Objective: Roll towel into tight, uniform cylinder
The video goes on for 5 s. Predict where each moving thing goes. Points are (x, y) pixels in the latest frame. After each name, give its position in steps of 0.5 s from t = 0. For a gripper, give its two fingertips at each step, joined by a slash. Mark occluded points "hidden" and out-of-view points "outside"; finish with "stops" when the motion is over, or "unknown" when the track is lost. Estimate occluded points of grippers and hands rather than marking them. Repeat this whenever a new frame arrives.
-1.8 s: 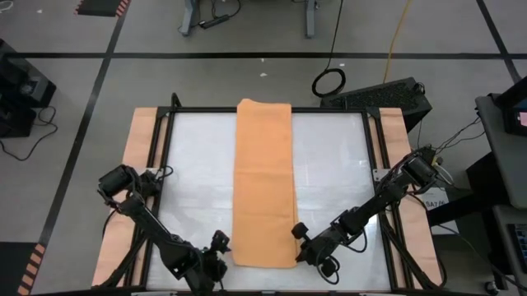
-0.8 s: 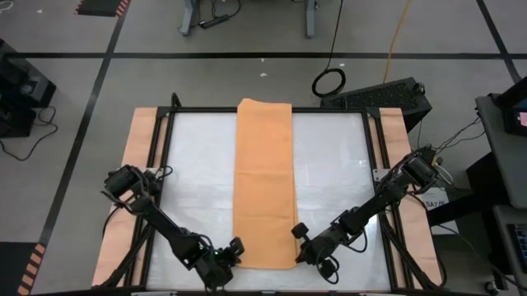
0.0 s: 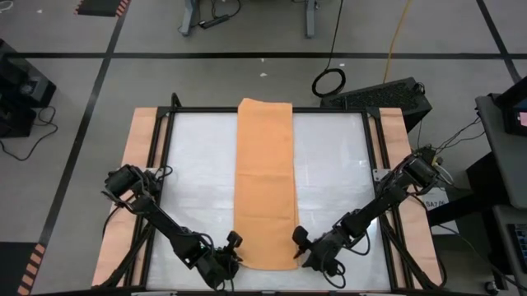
robot's left gripper: (242, 261)/(242, 261) (242, 261)/(242, 261) (245, 257)/(245, 257) (245, 256)/(245, 256) (246, 255)/(246, 255) (247, 256)/(247, 256) (244, 253)/(244, 253) (238, 257)/(238, 258) (240, 253)/(240, 254) (242, 240)/(242, 240) (240, 238)/(240, 239)
robot's right gripper: (301, 266)/(294, 258) (301, 262)/(294, 256) (301, 263)/(293, 258) (297, 266)/(290, 260) (293, 262)/(292, 262) (295, 262)/(295, 262) (296, 263)/(296, 263) (296, 261)/(296, 261) (299, 245)/(299, 245) (299, 238)/(299, 238) (299, 235)/(301, 233)

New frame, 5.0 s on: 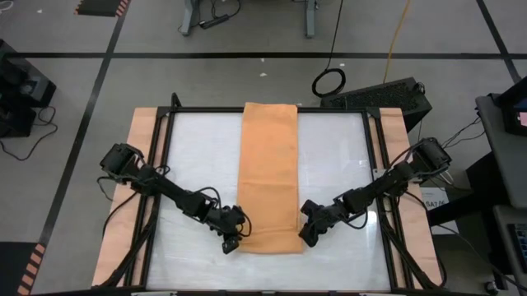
robot's left gripper: (240, 238)/(240, 239) (240, 237)/(241, 239) (233, 239)/(236, 246) (228, 237)/(230, 244) (224, 240)/(222, 250) (233, 227)/(233, 237) (237, 217)/(238, 227) (236, 226)/(236, 237) (238, 246)/(236, 258) stops
robot's right gripper: (299, 235)/(301, 233) (294, 246)/(294, 235) (288, 257)/(288, 243) (286, 257)/(287, 242) (285, 259)/(285, 243) (286, 255)/(287, 238) (288, 251)/(285, 233) (276, 251)/(275, 232) (284, 261)/(284, 241) (282, 263)/(283, 245) (285, 260)/(286, 242)

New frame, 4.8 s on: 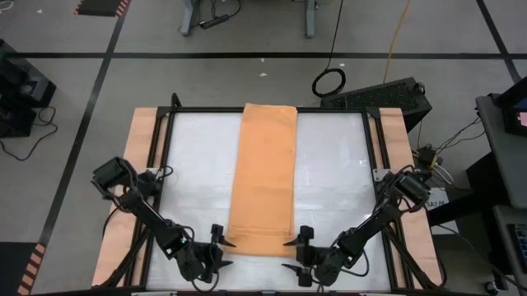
orange towel: (264, 183) (264, 182) (263, 182) (265, 184) (264, 193) (265, 192) (265, 190) stops
robot's left gripper: (236, 247)/(233, 263) (238, 242)/(235, 254) (237, 242)/(234, 254) (234, 250)/(233, 254) (232, 262)/(232, 263) (235, 249)/(235, 250) (235, 244)/(235, 245) (236, 244)/(237, 245) (237, 244)/(237, 244) (237, 243)/(237, 245) (232, 243)/(231, 252)
robot's right gripper: (282, 264)/(283, 245) (284, 258)/(286, 240) (282, 257)/(285, 240) (283, 253)/(284, 250) (285, 264)/(285, 263) (286, 261)/(286, 260) (294, 256)/(295, 246) (284, 275)/(284, 254) (277, 264)/(278, 251) (277, 253)/(277, 252) (276, 249)/(276, 249)

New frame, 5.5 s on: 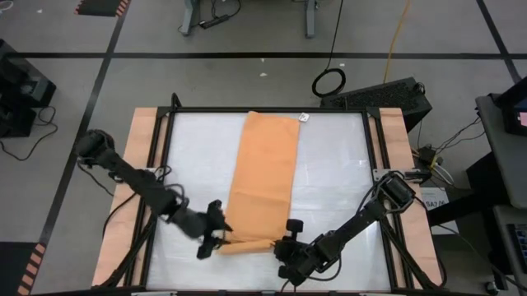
robot's left gripper: (232, 232)/(230, 244) (227, 244)/(226, 256) (228, 241)/(228, 250) (226, 252)/(226, 252) (229, 242)/(229, 243) (230, 245)/(230, 246) (233, 241)/(233, 242) (233, 240)/(233, 242) (233, 240)/(233, 242) (228, 235)/(227, 237) (224, 223)/(224, 232)
robot's right gripper: (274, 243)/(274, 242) (274, 242)/(274, 242) (274, 242)/(274, 242) (276, 247)/(276, 247) (280, 252)/(280, 252) (282, 252)/(282, 252) (283, 248)/(285, 238) (283, 255)/(284, 245) (280, 242)/(280, 242) (279, 242)/(279, 242) (270, 240)/(270, 240)

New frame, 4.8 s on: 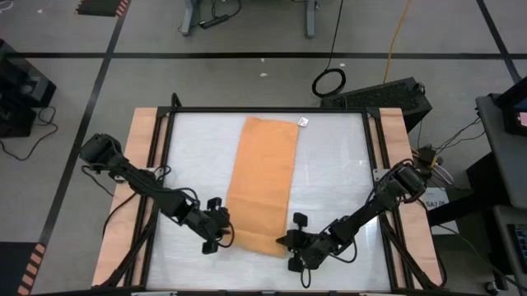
robot's left gripper: (229, 229)/(229, 233) (225, 221)/(223, 233) (229, 238)/(227, 247) (230, 239)/(228, 248) (228, 234)/(225, 250) (230, 234)/(228, 248) (229, 239)/(226, 250) (228, 242)/(226, 251) (229, 241)/(227, 249) (229, 241)/(227, 249) (232, 235)/(231, 245)
robot's right gripper: (277, 240)/(277, 240) (268, 241)/(268, 241) (271, 243)/(271, 243) (271, 243)/(271, 243) (271, 244)/(271, 244) (272, 247)/(272, 247) (281, 265)/(281, 252) (281, 267)/(281, 249) (278, 261)/(277, 244) (277, 256)/(277, 246) (278, 258)/(278, 255)

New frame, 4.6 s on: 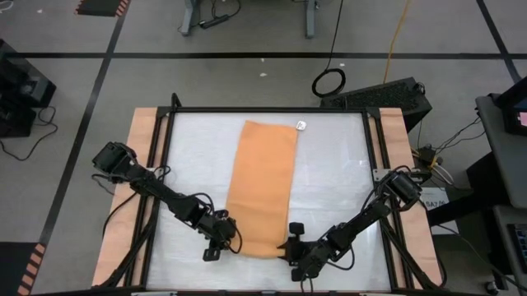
robot's left gripper: (229, 241)/(227, 249) (233, 234)/(231, 246) (237, 235)/(233, 250) (233, 241)/(230, 255) (233, 242)/(232, 247) (233, 245)/(233, 247) (236, 242)/(235, 243) (235, 243)/(235, 245) (234, 236)/(232, 244) (232, 236)/(230, 247) (229, 235)/(230, 245)
robot's right gripper: (278, 256)/(278, 249) (278, 258)/(278, 256) (278, 256)/(278, 253) (278, 256)/(279, 254) (279, 258)/(279, 252) (289, 258)/(289, 244) (285, 259)/(285, 248) (284, 252)/(284, 251) (285, 246)/(285, 245) (289, 242)/(289, 242) (288, 243)/(288, 243)

